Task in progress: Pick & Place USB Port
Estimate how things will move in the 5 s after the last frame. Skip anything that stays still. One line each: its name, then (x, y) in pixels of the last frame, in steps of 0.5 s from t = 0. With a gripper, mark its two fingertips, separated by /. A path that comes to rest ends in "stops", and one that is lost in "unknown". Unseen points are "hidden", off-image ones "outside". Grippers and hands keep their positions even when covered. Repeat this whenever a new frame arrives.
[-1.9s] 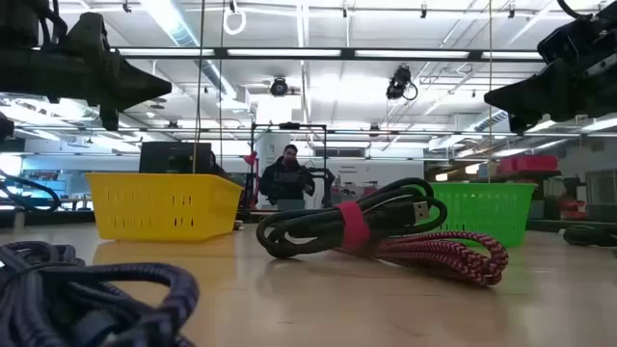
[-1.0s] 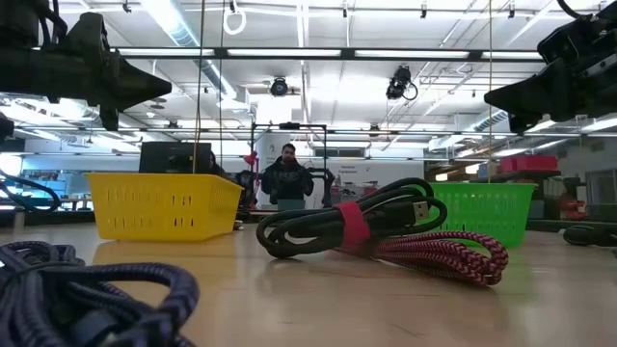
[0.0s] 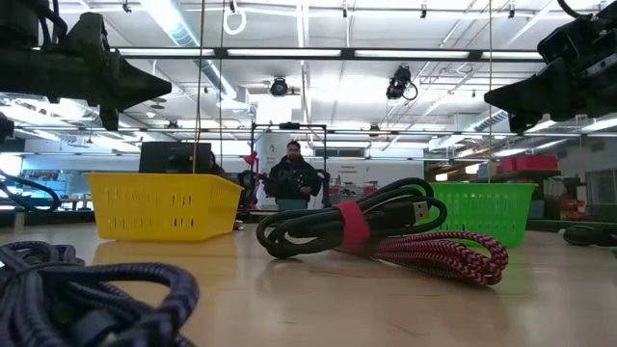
blue braided USB cable: hidden hidden hidden hidden hidden hidden hidden hidden (421, 150) (438, 123) (454, 135)
robot's right gripper: (487, 100)/(486, 101) (480, 65)/(479, 67) (462, 68)/(463, 69) (443, 166)/(445, 164) (438, 205)/(444, 199) (438, 223)/(449, 215) (439, 234)/(449, 227) (452, 230)/(452, 230) (428, 157)/(429, 156) (449, 119)/(450, 119) (449, 131)/(450, 131)

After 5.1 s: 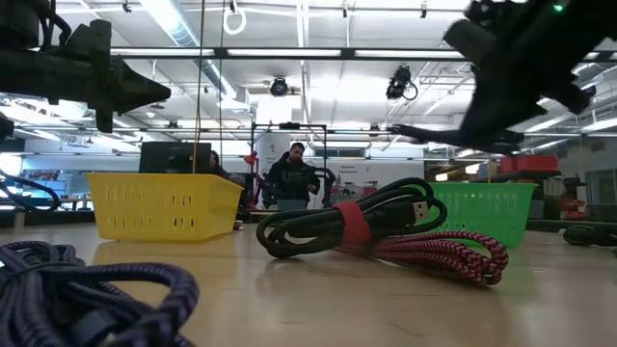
blue braided USB cable: (457, 139) (471, 158) (456, 156) hidden hidden hidden hidden hidden hidden hidden hidden
green braided USB cable: hidden hidden hidden hidden hidden hidden hidden hidden hidden (236, 83) (245, 66)
robot's left gripper: (170, 95)/(170, 93) (170, 95)/(170, 93) (170, 96)/(170, 94) (170, 96)/(170, 94) (170, 97)/(170, 95) (169, 136)/(171, 134) (178, 160)/(187, 167) (166, 210)/(172, 220) (164, 220)/(165, 221) (229, 127)/(229, 127) (256, 57)/(256, 56)
robot's right gripper: (461, 142)/(462, 142) (474, 160)/(475, 160) (457, 160)/(459, 161) (454, 176)/(469, 178) (433, 155)/(446, 153) (380, 162)/(389, 157) (319, 138)/(325, 137) (312, 135)/(318, 136) (309, 131)/(315, 132) (305, 124)/(311, 126) (275, 52)/(281, 60)

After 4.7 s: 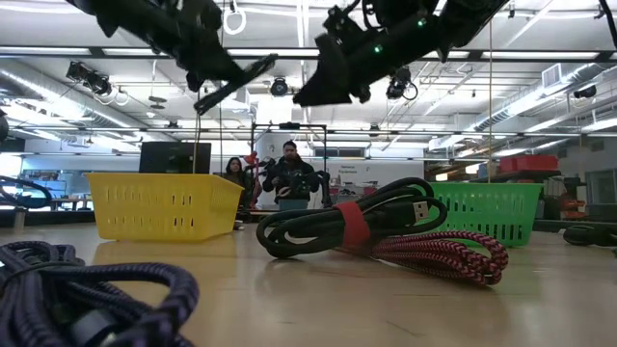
green braided USB cable: (236, 83) (251, 54) (261, 50) (275, 58) (291, 66) (308, 74) (412, 98) (455, 120) (467, 156) (459, 177) (446, 195)
green plastic basket: (477, 214) (477, 214) (477, 214) (477, 214) (477, 214) (477, 214) (477, 214) (477, 214) (496, 214) (502, 214) (503, 214)
robot's left gripper: (246, 77)/(247, 76) (259, 45)/(259, 44) (269, 42)/(269, 41) (277, 40)/(277, 39) (277, 41)/(277, 37) (255, 42)/(256, 38) (235, 68)/(235, 66) stops
robot's right gripper: (292, 99)/(299, 102) (275, 47)/(280, 55) (272, 29)/(277, 39) (275, 31)/(279, 39) (276, 31)/(277, 32) (306, 52)/(306, 52) (396, 78)/(396, 78) (430, 100)/(430, 100) (451, 149)/(451, 150) (440, 159)/(447, 166) (418, 133)/(425, 143)

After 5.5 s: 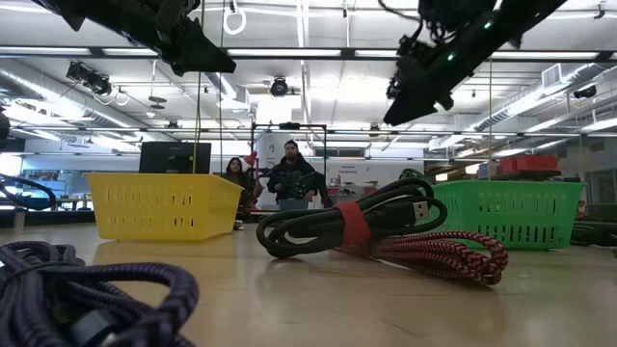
black coiled USB cable: hidden hidden hidden hidden hidden hidden hidden hidden hidden (350, 2) (336, 2)
robot's left gripper: (235, 68)/(236, 66) (235, 68)/(236, 66) (235, 69)/(236, 66) (235, 68)/(236, 65) (235, 69)/(235, 66) (234, 69)/(235, 66) (234, 69)/(235, 66) (235, 68)/(235, 65) (238, 61)/(239, 57) (244, 38)/(243, 33) (268, 18)/(267, 13)
robot's right gripper: (384, 125)/(391, 127) (370, 177)/(375, 178) (363, 198)/(366, 196) (362, 205)/(364, 200) (361, 216)/(362, 210) (366, 234)/(366, 226) (366, 231)/(366, 231) (347, 158)/(347, 158) (333, 37)/(333, 37) outside outside

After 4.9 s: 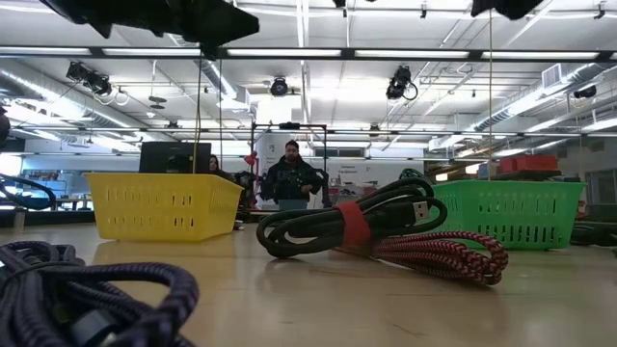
black coiled USB cable: (339, 1) (323, 5) (312, 8) (306, 9) (300, 9) (298, 12) (299, 16) (301, 20) (276, 48) (244, 81) (213, 115)
robot's left gripper: (260, 26)/(259, 21) (286, 7)/(283, 2) outside outside outside outside (307, 2)/outside (307, 11)/(307, 9) (292, 42)/(292, 41) (249, 86)/(250, 85) (213, 129)/(215, 128)
robot's right gripper: outside outside outside outside outside outside outside outside (299, 10)/(302, 15) (318, 50)/(321, 52) (331, 82)/(335, 82)

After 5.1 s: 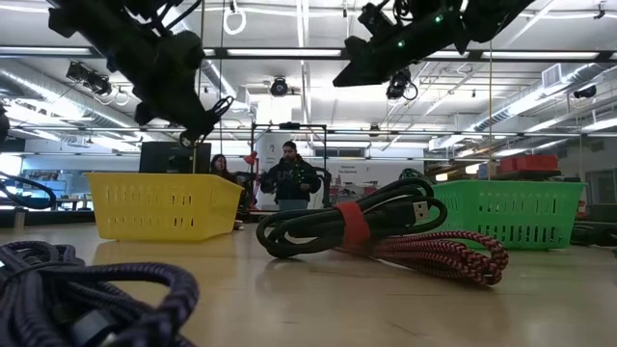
black coiled USB cable: (206, 121) (177, 156) (154, 183) hidden (162, 222) stops
robot's left gripper: (209, 131)/(211, 129) (167, 149)/(169, 146) (171, 181)/(175, 178) (162, 194)/(177, 182) (186, 167)/(196, 158) (193, 164)/(198, 164) (200, 163)/(206, 164) (193, 177)/(199, 179) (202, 178)/(208, 179) (208, 180)/(212, 182) (228, 195)/(234, 198)
robot's right gripper: (333, 85)/(337, 85) (339, 95)/(342, 95) (340, 96)/(344, 97) (341, 98)/(344, 98) (341, 99)/(345, 99) (336, 98)/(339, 99) (323, 87)/(325, 89) (314, 58)/(315, 61) (313, 54)/(315, 57) (314, 56)/(315, 59) (314, 46)/(315, 50)

